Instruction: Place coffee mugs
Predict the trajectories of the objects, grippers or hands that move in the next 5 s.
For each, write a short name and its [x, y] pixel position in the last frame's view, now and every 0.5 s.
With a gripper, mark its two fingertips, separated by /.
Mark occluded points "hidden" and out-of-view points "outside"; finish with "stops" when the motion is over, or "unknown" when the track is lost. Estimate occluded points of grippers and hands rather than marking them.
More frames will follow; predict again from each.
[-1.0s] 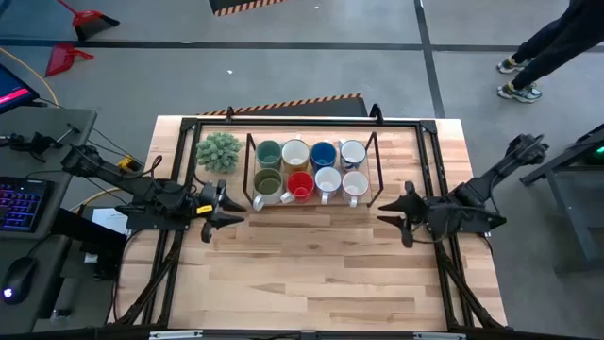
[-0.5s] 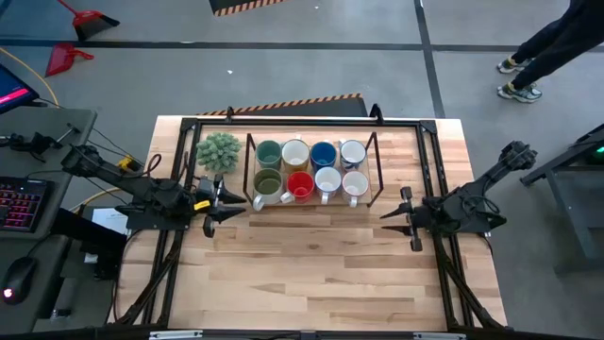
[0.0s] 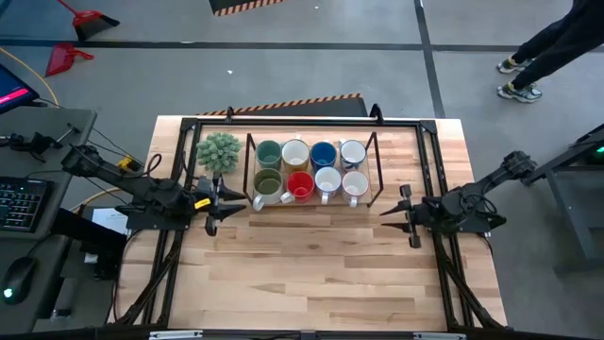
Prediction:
robot's left gripper: [247, 198]/[247, 206] [246, 200]/[245, 208] [231, 219]/[227, 228] [230, 214]/[227, 222] [233, 210]/[231, 219] [237, 203]/[236, 212] [243, 189]/[243, 197] stops
robot's right gripper: [381, 224]/[379, 217] [380, 221]/[379, 214] [380, 221]/[379, 214] [380, 221]/[379, 214] [380, 221]/[379, 214] [380, 221]/[379, 214] [380, 221]/[379, 214] [380, 221]/[379, 214] [380, 221]/[379, 214] [377, 209]/[377, 202] [380, 219]/[378, 212]

